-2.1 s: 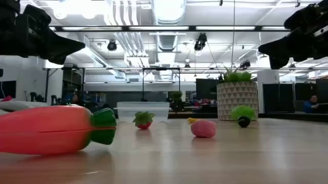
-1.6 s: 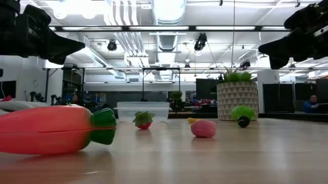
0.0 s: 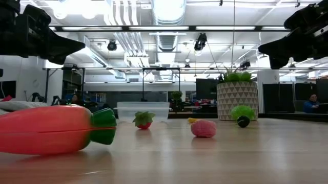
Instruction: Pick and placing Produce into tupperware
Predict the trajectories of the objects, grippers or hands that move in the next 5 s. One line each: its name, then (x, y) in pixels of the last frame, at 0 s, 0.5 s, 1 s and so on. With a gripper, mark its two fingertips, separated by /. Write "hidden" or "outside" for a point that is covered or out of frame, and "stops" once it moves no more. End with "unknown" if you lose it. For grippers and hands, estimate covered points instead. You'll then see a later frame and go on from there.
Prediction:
robot's left gripper: (82, 53)/(82, 53) (82, 53)/(82, 53) (82, 53)/(82, 53) (82, 52)/(82, 52) (82, 49)/(82, 49) (81, 46)/(81, 46) (81, 43)/(81, 43) (81, 45)/(81, 45) (82, 51)/(82, 51) stops
robot's right gripper: (259, 50)/(259, 50) (259, 50)/(259, 50) (259, 50)/(259, 50) (258, 49)/(258, 49) (258, 45)/(258, 45) (260, 33)/(255, 40) (238, 6)/(236, 19) (218, 24)/(227, 32) (224, 65)/(236, 63) (228, 85)/(243, 81) (231, 108)/(247, 104)

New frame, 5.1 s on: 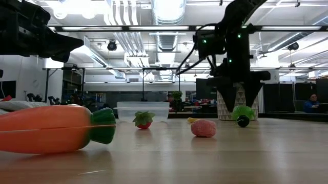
light green toy vegetable: (243, 113) (244, 113) (244, 113) (240, 109) (214, 90) (189, 71) (171, 77) (155, 90) (154, 100) (157, 109) (159, 111)
robot's left gripper: (80, 50)/(80, 50) (80, 50)/(80, 50) (79, 50)/(79, 50) (79, 50)/(79, 50) (79, 50)/(79, 50) (79, 50)/(79, 50) (80, 51)/(80, 51) (80, 53)/(80, 53) (81, 57)/(81, 57) stops
robot's right gripper: (232, 112)/(248, 107) (234, 121)/(250, 118) (237, 122)/(249, 119) (235, 120)/(246, 117) (209, 101)/(220, 102) (179, 72)/(189, 77) (161, 74)/(170, 79) (147, 92)/(155, 94) (145, 104)/(153, 105) (145, 106)/(154, 106) (145, 102)/(154, 103)

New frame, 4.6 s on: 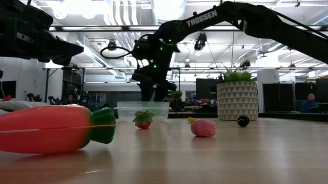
robot's right gripper: (145, 106)/(154, 106) (145, 94)/(153, 96) (160, 41)/(167, 46) (179, 17)/(185, 23) (190, 54)/(197, 55) (188, 86)/(197, 87) (191, 107)/(200, 108) (189, 117)/(199, 118) (190, 122)/(200, 123) (194, 124)/(202, 125) (198, 126)/(202, 126)

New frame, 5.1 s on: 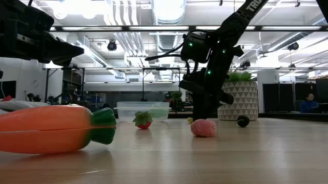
yellow toy banana: (197, 121) (196, 121) (187, 110) (171, 91) (162, 87) (160, 93) (157, 99) (156, 112) (155, 117) stops
robot's right gripper: (199, 126)/(202, 126) (199, 125)/(200, 125) (189, 112)/(189, 112) (166, 88)/(167, 88) (160, 83)/(161, 84) (155, 99)/(155, 99) (156, 100)/(157, 101) (156, 100)/(158, 101) (155, 93)/(158, 94) (174, 49)/(176, 51) (211, 29)/(208, 33)

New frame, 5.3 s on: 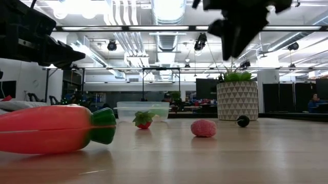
dark toy cherry: (243, 121) (243, 121) (243, 121) (245, 121) (250, 121) (251, 121) (227, 116) (188, 109) (150, 101) (141, 91) (156, 106)
robot's right gripper: (234, 57)/(226, 59) (240, 97)/(228, 95) (239, 107)/(226, 105) (243, 121)/(230, 117) (244, 127)/(233, 123) (239, 125)/(236, 124) (221, 115)/(221, 115) (172, 75)/(172, 75) (142, 92)/(142, 92) (140, 81)/(140, 81) (151, 98)/(151, 98)

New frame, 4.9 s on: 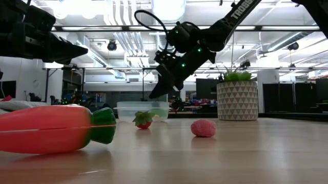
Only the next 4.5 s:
dark toy cherry: (156, 105) (159, 110) (159, 116) stops
robot's left gripper: (85, 58)/(85, 58) (85, 59)/(85, 59) (85, 59)/(85, 59) (85, 59)/(85, 59) (85, 58)/(85, 58) (85, 58)/(85, 58) (87, 57)/(87, 57) (89, 49)/(89, 49) stops
robot's right gripper: (150, 97)/(150, 97) (154, 101)/(154, 101) (152, 97)/(154, 97) (179, 48)/(179, 51) outside outside outside outside outside/(322, 46) outside

